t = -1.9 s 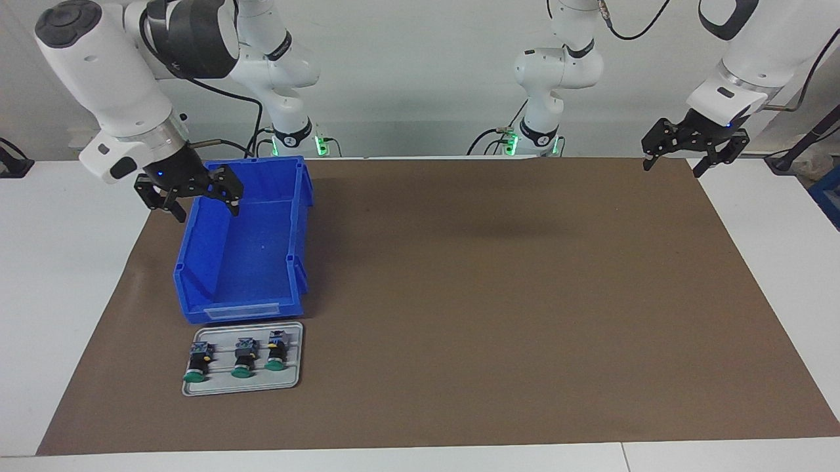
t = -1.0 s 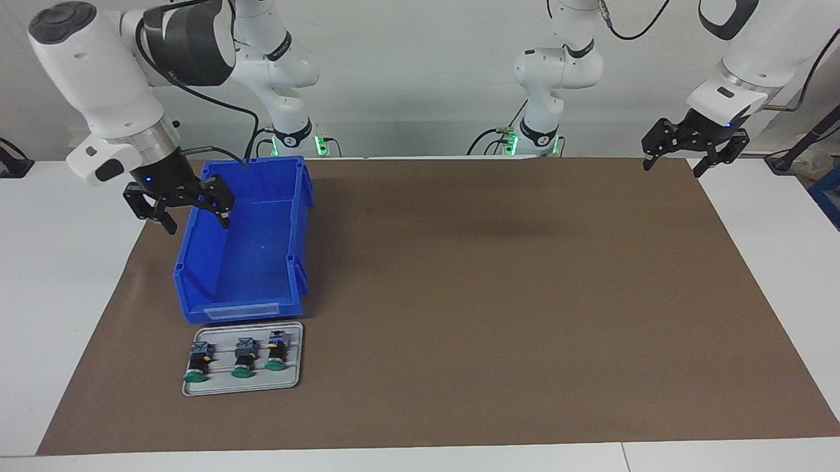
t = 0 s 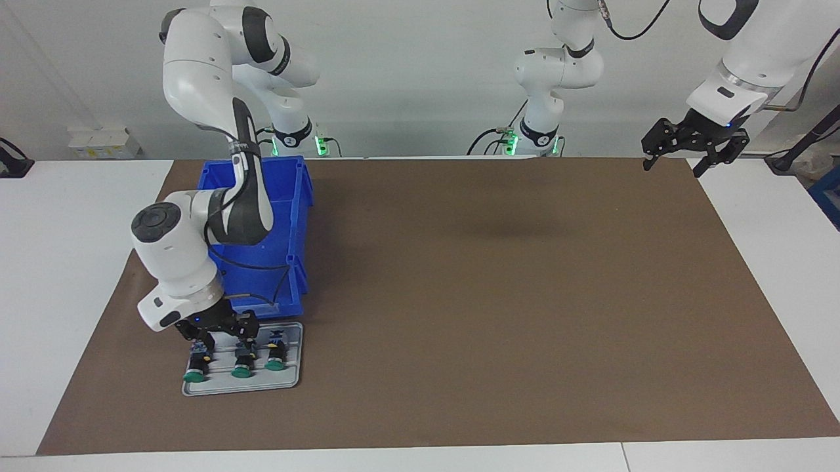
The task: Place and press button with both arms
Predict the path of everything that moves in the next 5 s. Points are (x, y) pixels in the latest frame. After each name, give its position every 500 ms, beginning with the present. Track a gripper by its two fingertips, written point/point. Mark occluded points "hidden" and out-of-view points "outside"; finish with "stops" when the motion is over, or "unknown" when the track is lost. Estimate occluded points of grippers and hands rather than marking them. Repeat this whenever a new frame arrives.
green push button: (244, 358) (244, 358) (248, 344) (252, 328) (273, 310) (359, 292) (425, 282) (447, 282) (460, 279) stops
robot's right gripper: (212, 345)/(248, 344) (223, 359)/(254, 359) (232, 360)/(249, 360) (224, 347)/(242, 347) (272, 306)/(291, 306) (355, 287)/(372, 293) (420, 278)/(431, 289) (445, 282)/(451, 295) (457, 275)/(462, 287) (440, 274)/(447, 302) (365, 258)/(374, 292)

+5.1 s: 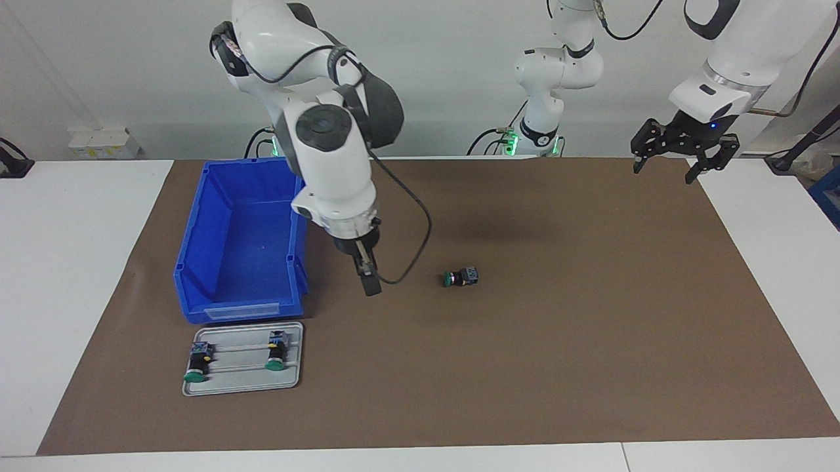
green push button: (461, 278) (461, 278) (461, 278) (461, 278) (461, 278) (461, 278) (461, 278) (461, 280) (471, 281) (491, 278) (505, 276)
robot's left gripper: (631, 170)/(680, 181) (575, 176)/(618, 200) (533, 185)/(557, 217) (492, 226)/(505, 256) (474, 245)/(486, 273) (456, 263)/(466, 291) (453, 268)/(463, 295) (451, 276)/(458, 294) (453, 284)/(457, 294) (477, 280)/(484, 290) (507, 279)/(515, 290)
robot's right gripper: (340, 248)/(353, 282) (235, 216)/(269, 236) (224, 217)/(266, 221) (225, 215)/(271, 213) (217, 212)/(266, 206) stops

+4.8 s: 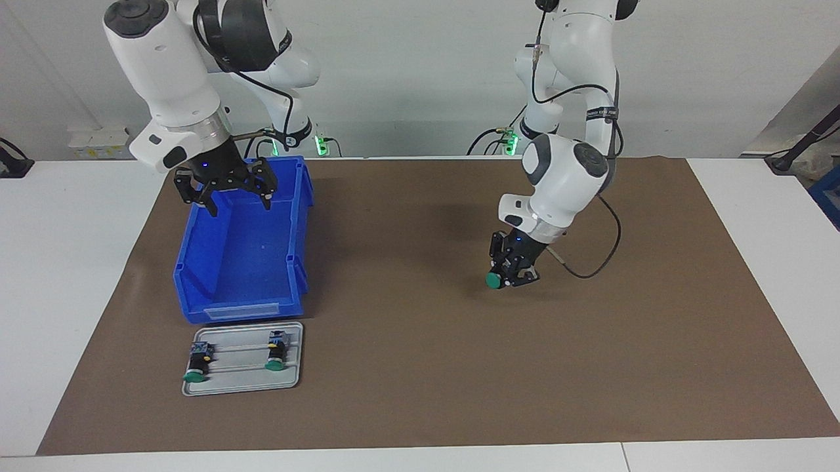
green push button: (503, 277) (509, 275) (515, 274) (497, 276) (489, 270) (486, 269) (492, 275) stops
robot's left gripper: (493, 277)/(501, 288) (512, 277)/(520, 288) (504, 274)/(513, 285) (488, 277)/(498, 287) (479, 269)/(487, 278) (477, 260)/(486, 272) (480, 251)/(500, 275) (496, 254)/(517, 277) (534, 254)/(554, 279) (567, 258)/(589, 283) (591, 254)/(617, 277)

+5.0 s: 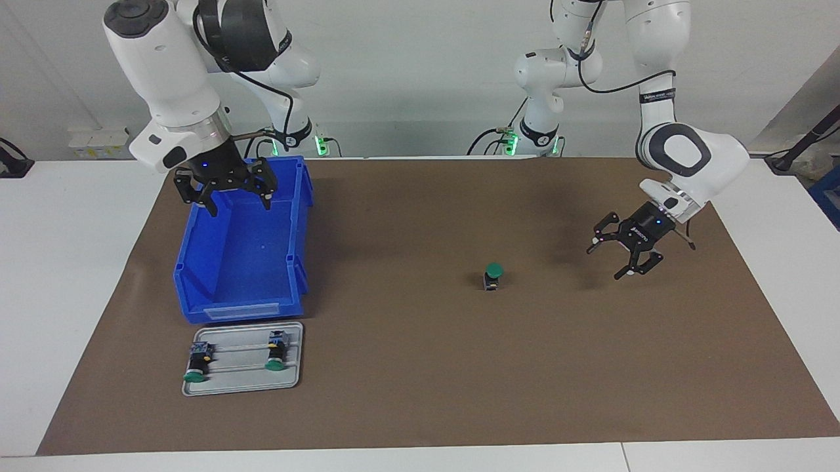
robot's left gripper: (592, 254)/(619, 277) (601, 240)/(632, 260) (599, 210)/(637, 224) (618, 178)/(663, 187) (628, 174)/(675, 179) (625, 159)/(671, 162) (621, 161)/(666, 164) (567, 187)/(605, 192) (544, 220)/(545, 220) (512, 256)/(512, 256) (499, 267)/(499, 267)
robot's right gripper: (217, 212)/(265, 206) (212, 213)/(261, 207) (176, 212)/(225, 211) (169, 212)/(217, 212) (169, 211)/(217, 212) (169, 211)/(217, 212) (169, 211)/(216, 213) (178, 211)/(225, 212) stops

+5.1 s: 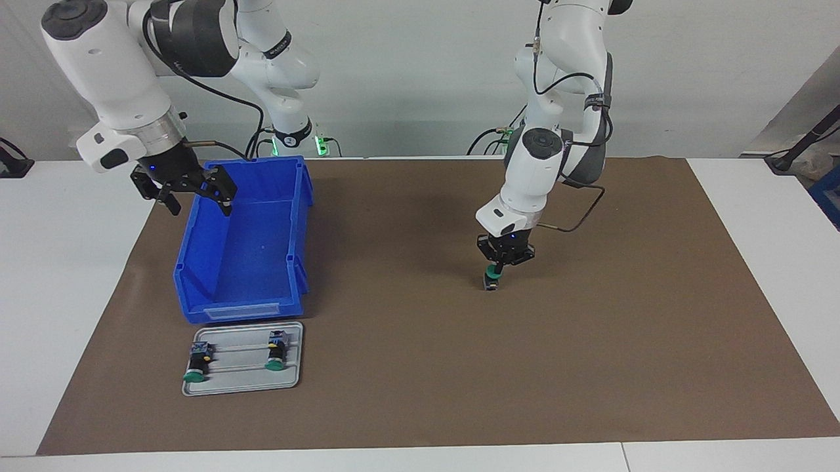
robot's left gripper: (497, 271)/(498, 271) (497, 271)/(497, 271) (508, 251)/(526, 254) (546, 239)/(586, 243) (614, 226)/(656, 226) (658, 182)/(706, 182) (651, 175)/(698, 177) stops
robot's right gripper: (179, 211)/(226, 212) (179, 211)/(226, 212) (179, 211)/(226, 212) (179, 211)/(226, 212) (179, 211)/(226, 212) (179, 211)/(226, 212) (179, 211)/(226, 212) (179, 211)/(226, 212) (179, 211)/(226, 212) (207, 211)/(255, 210) (265, 206)/(311, 205)

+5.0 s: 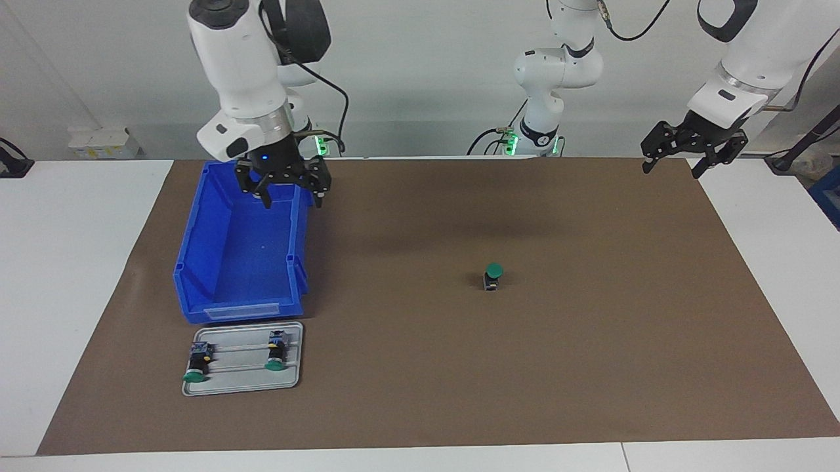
robot's right gripper: (270, 205)/(317, 205) (349, 230)/(394, 229) (410, 268)/(449, 271) (461, 276)/(495, 281) (481, 271)/(514, 273) (479, 274)/(510, 274) (480, 274)/(511, 274) (475, 278)/(504, 277) stops

